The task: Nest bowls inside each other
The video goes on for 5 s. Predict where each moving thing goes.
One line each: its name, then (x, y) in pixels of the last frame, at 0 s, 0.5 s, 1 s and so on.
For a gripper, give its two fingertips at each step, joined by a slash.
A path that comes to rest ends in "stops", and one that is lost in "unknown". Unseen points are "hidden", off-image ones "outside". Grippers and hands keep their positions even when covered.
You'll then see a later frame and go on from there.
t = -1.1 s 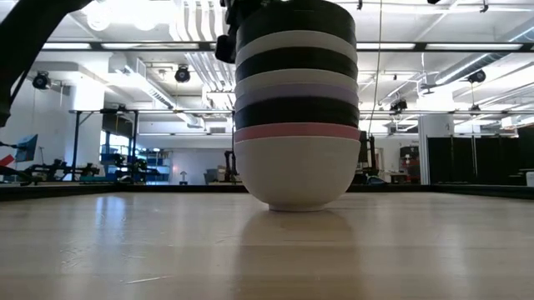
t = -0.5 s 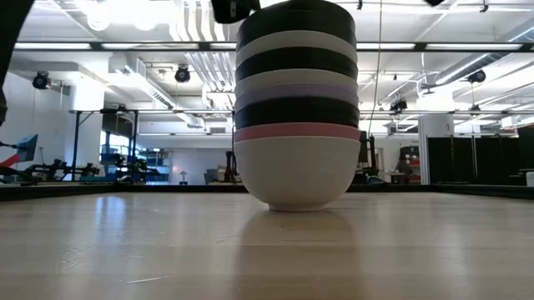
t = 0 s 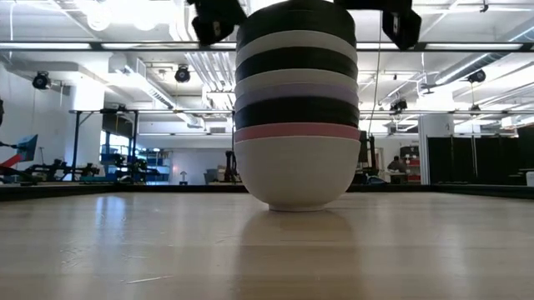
robot's left gripper: (245, 22)/(245, 22) (237, 33)/(237, 33) outside outside outside outside outside (127, 22)/(127, 22) (130, 82)/(130, 82) (130, 90)/(130, 90) (130, 91)/(130, 91)
robot's right gripper: (328, 16)/(328, 16) (331, 40)/(331, 40) outside outside outside outside outside (408, 69)/(408, 69) (409, 98)/(409, 98) stops

